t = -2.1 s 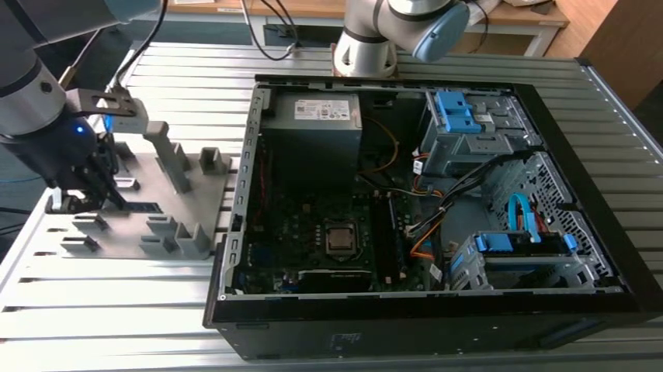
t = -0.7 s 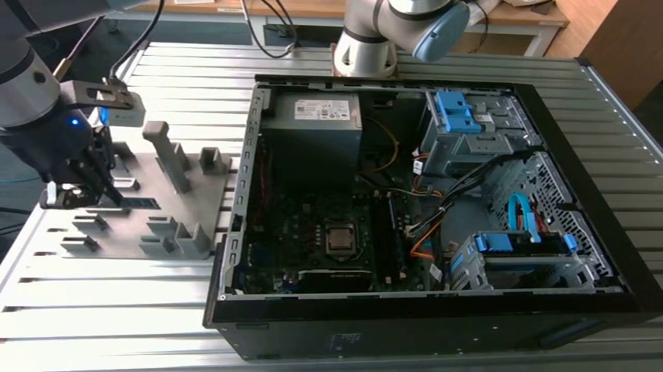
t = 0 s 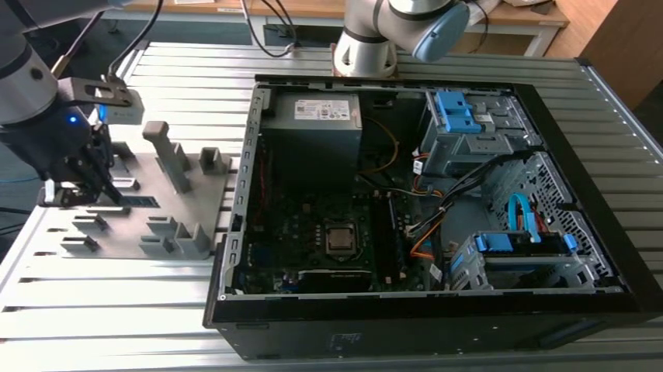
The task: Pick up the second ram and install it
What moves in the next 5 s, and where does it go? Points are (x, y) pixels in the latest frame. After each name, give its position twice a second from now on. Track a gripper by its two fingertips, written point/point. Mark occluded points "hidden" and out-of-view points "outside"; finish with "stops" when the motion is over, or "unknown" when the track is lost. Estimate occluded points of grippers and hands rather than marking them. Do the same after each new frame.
blue RAM stick: (102, 200) (100, 200) (99, 199) (97, 197) (96, 196) (95, 194) (94, 193) (92, 191) (91, 189) stops
gripper: (111, 199)/(110, 201) (111, 198)/(110, 200) (110, 197)/(109, 199) (108, 195)/(107, 198) (107, 194)/(106, 196) (106, 193)/(105, 195) (105, 191)/(104, 194) (104, 189)/(102, 192) (102, 187)/(101, 189) (100, 185)/(99, 187) (98, 183)/(97, 185)

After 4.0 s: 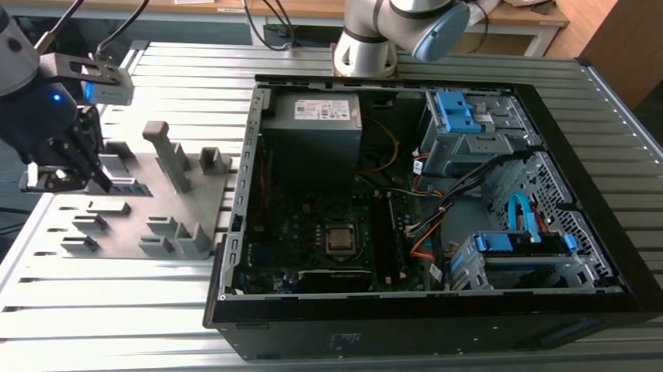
blue RAM stick: (91, 189) (90, 187) (89, 185) (87, 182) (86, 180) (85, 178) (83, 176) (82, 174) (81, 172) (79, 169) (78, 165)
gripper: (102, 187)/(101, 189) (100, 185)/(99, 187) (98, 183)/(97, 185) (97, 181)/(96, 183) (95, 179)/(94, 181) (94, 176)/(92, 179) (92, 174)/(91, 177) (90, 172)/(89, 174) (88, 170)/(87, 172) (86, 167)/(84, 169) (83, 163)/(82, 165)

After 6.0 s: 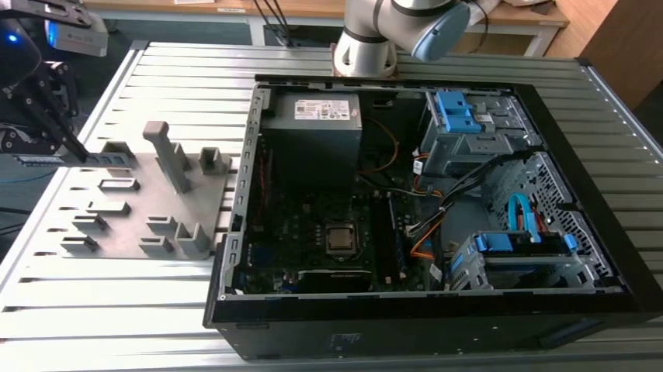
blue RAM stick: (73, 159) (70, 156) (68, 153) (66, 150) (63, 147) (60, 145) (57, 143) (52, 137) (48, 133) (45, 128) (38, 121)
gripper: (78, 157)/(77, 159) (76, 154)/(74, 156) (74, 151)/(72, 154) (71, 148)/(70, 151) (69, 145)/(67, 147) (66, 142)/(65, 145) (64, 139)/(63, 142) (61, 135)/(60, 138) (57, 130)/(55, 133) (53, 125)/(52, 128) (47, 118)/(46, 120)

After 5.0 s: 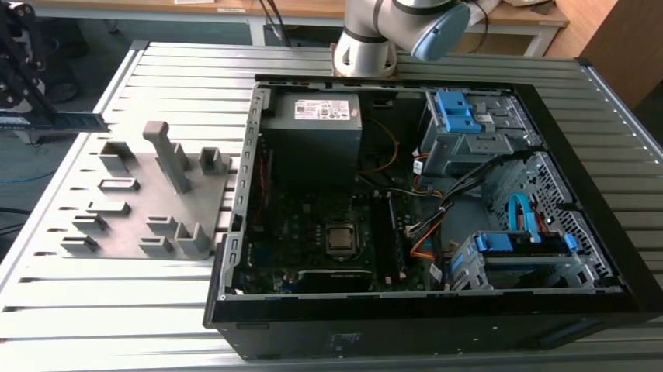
blue RAM stick: (38, 121) (38, 120) (37, 119) (44, 119) (53, 119) (62, 119) (71, 119) (81, 119) (90, 119) (99, 119) (110, 119)
gripper: (47, 118)/(46, 120) (46, 115)/(44, 118) (46, 115)/(44, 117) (51, 115)/(50, 118) (63, 115)/(61, 118) (73, 116)/(71, 118) (82, 116)/(81, 118) (92, 116)/(90, 118) (101, 116)/(99, 119) (110, 116)/(109, 119) (120, 116)/(118, 119)

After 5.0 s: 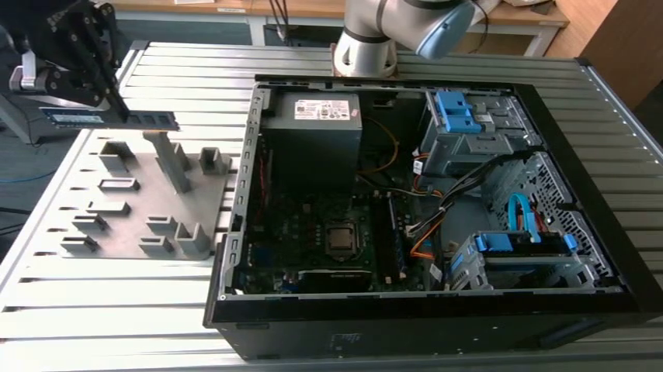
blue RAM stick: (110, 119) (119, 119) (128, 120) (134, 120) (140, 120) (147, 120) (154, 120) (162, 120) (170, 120) (178, 120) (186, 120)
gripper: (120, 116)/(118, 119) (128, 117)/(127, 119) (137, 117)/(136, 119) (144, 117)/(143, 119) (150, 117)/(149, 119) (157, 117)/(155, 120) (163, 117)/(162, 120) (172, 117)/(171, 120) (179, 117)/(178, 120) (187, 118)/(186, 120) (195, 118)/(194, 120)

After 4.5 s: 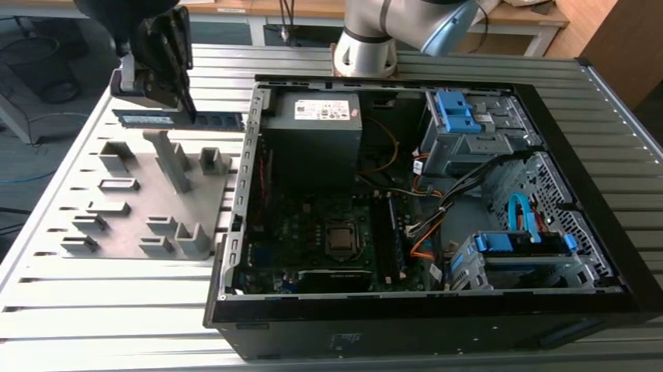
blue RAM stick: (178, 120) (186, 120) (193, 120) (202, 120) (212, 120) (221, 121) (229, 121) (237, 121) (245, 121) (253, 121) (261, 121)
gripper: (187, 118)/(186, 120) (195, 118)/(194, 120) (203, 118)/(202, 120) (211, 118)/(211, 120) (220, 118)/(219, 121) (229, 118)/(228, 121) (238, 118)/(237, 121) (246, 118)/(245, 121) (254, 119)/(253, 121) (261, 119)/(261, 121) (269, 119)/(268, 121)

